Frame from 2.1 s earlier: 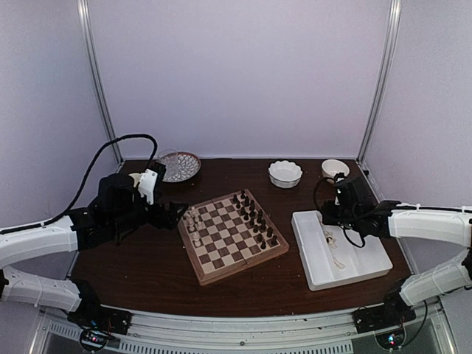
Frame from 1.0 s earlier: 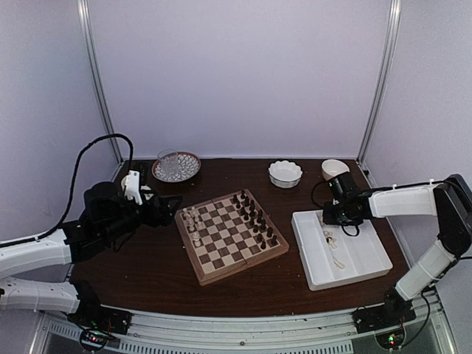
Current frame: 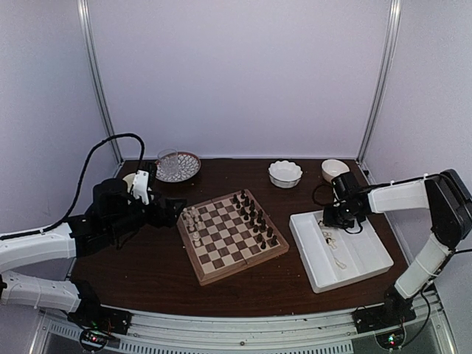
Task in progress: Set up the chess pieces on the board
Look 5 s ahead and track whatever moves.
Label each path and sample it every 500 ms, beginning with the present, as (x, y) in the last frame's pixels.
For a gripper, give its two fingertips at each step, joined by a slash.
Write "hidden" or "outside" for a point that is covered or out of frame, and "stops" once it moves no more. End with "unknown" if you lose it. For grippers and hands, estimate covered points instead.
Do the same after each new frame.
white chess piece: (322, 223) (320, 226) (320, 226) (320, 226) (320, 226) (319, 223) (320, 225) (320, 225) (320, 224) hidden (308, 221)
robot's left gripper: (161, 194)/(185, 201) (162, 193)/(186, 200) (163, 194)/(187, 201) (163, 195)/(187, 203) (163, 195)/(187, 203) (165, 196)/(189, 204) (167, 197)/(191, 206) (169, 197)/(193, 207) (170, 198)/(193, 208) (171, 198)/(194, 208) (166, 197)/(191, 207)
robot's right gripper: (323, 221)/(330, 223) (324, 229)/(331, 230) (321, 228)/(329, 230) (323, 223)/(331, 225) (324, 228)/(332, 230) (319, 228)/(328, 229) (321, 226)/(329, 227) (321, 225)/(331, 225) (320, 230)/(325, 230) (327, 218)/(331, 218) (307, 218)/(309, 218)

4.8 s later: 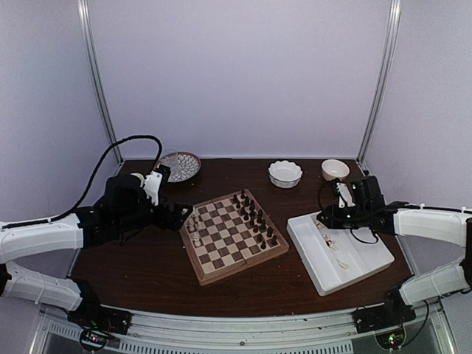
white chess piece: (319, 220) (287, 225) (256, 246) (238, 268) (234, 275) (233, 277) (234, 271) (232, 259) (224, 248) (221, 244) (226, 236)
robot's left gripper: (168, 199)/(192, 208) (179, 203)/(198, 219) (220, 242)/(224, 278) (229, 253)/(228, 283) (234, 262)/(232, 288) (236, 273)/(233, 286) (236, 275)/(234, 282) (229, 253)/(230, 261) (218, 241)/(220, 249) (217, 243)/(219, 250) (211, 224)/(221, 258)
robot's right gripper: (317, 218)/(320, 218) (286, 226)/(289, 225) (254, 251)/(255, 249) (238, 276)/(239, 273) (235, 280)/(236, 277) (235, 282)/(235, 279) (235, 284)/(236, 277) (236, 270)/(242, 254) (232, 255)/(238, 245) (225, 249)/(227, 245) (228, 243)/(229, 242)

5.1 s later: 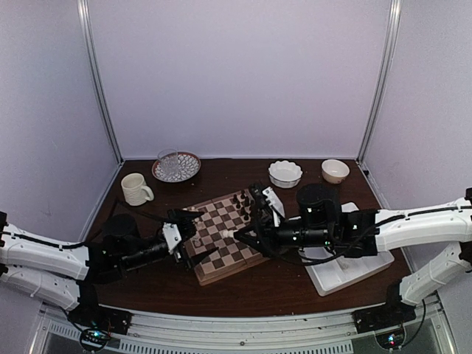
white chess piece: (228, 234) hidden hidden hidden hidden (232, 249) hidden hidden hidden hidden hidden
robot's left gripper: (203, 214)/(218, 248) (165, 194)/(192, 215) (142, 188)/(174, 198) (142, 191)/(174, 201) (144, 193)/(175, 203) (174, 194)/(202, 211) (218, 228)/(230, 246) (228, 242)/(236, 256) (231, 241)/(237, 252) (230, 241)/(236, 251) (228, 244)/(233, 252)
robot's right gripper: (235, 236)/(236, 235) (237, 235)/(239, 234) (235, 246)/(236, 244) (233, 249)/(235, 247) (227, 252)/(237, 242) (270, 208)/(284, 199) (305, 200)/(320, 197) stops

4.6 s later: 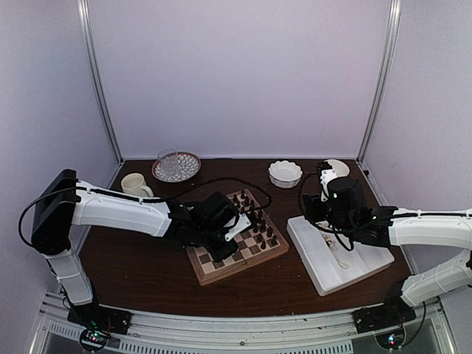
robot's left gripper: (230, 242)/(235, 251) (228, 244)/(233, 252) (229, 245)/(232, 251) (230, 246)/(232, 250) (225, 236)/(227, 240) (203, 241)/(205, 245) (201, 242)/(204, 246) (202, 246)/(205, 250) (203, 252)/(206, 256) (202, 252)/(205, 256) (198, 250)/(205, 260)

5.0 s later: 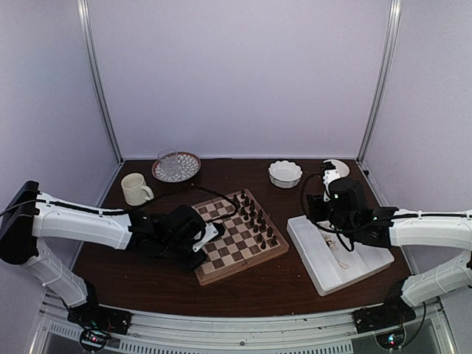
white chess pawn: (319, 226) (319, 226) (319, 226) (319, 226) (319, 226) (319, 226) (319, 226) (326, 218) (324, 220) (296, 216) (274, 224)
tall white chess piece: (326, 225) (326, 225) (326, 225) (326, 225) (326, 225) (326, 225) hidden (329, 215) (325, 216) (301, 213) (279, 218)
robot's left gripper: (199, 250)/(205, 260) (197, 245)/(206, 256) (187, 235)/(196, 247) (181, 228)/(191, 241) (181, 229)/(191, 242) (181, 229)/(191, 242) (181, 228)/(190, 241) (181, 228)/(190, 241) (181, 228)/(191, 241) (201, 233)/(210, 250) (232, 230)/(237, 251)
robot's right gripper: (308, 196)/(324, 194) (311, 195)/(325, 194) (332, 208)/(342, 209) (330, 217)/(338, 220) (328, 214)/(337, 221) (325, 220)/(334, 228) (325, 222)/(328, 226) (335, 208)/(337, 210) (332, 208)/(335, 208) (298, 202)/(300, 202) (275, 204)/(276, 203)

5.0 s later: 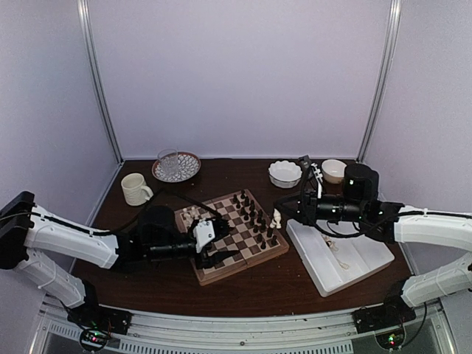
white chess pawn: (273, 224) (268, 229) (267, 231) (266, 232) (265, 233) (266, 232) hidden (244, 234) hidden hidden hidden
tall white chess piece: (277, 218) (272, 224) (271, 226) (270, 227) (270, 228) (273, 227) hidden hidden hidden hidden hidden
robot's left gripper: (233, 230)/(239, 252) (248, 231)/(252, 253) (262, 228)/(266, 246) (265, 228)/(268, 245) (266, 230)/(268, 242) (265, 235)/(266, 239) (251, 237)/(252, 241) (239, 239)/(241, 244) (225, 242)/(227, 247) (224, 238)/(223, 244) (229, 238)/(228, 248)
robot's right gripper: (273, 205)/(274, 204) (268, 210)/(269, 209) (267, 212)/(268, 211) (267, 213)/(268, 212) (265, 214)/(266, 213) (270, 213)/(270, 212) (322, 195)/(324, 195) (342, 208)/(345, 208) (333, 221)/(336, 221) (327, 216)/(338, 217) (328, 215)/(339, 215)

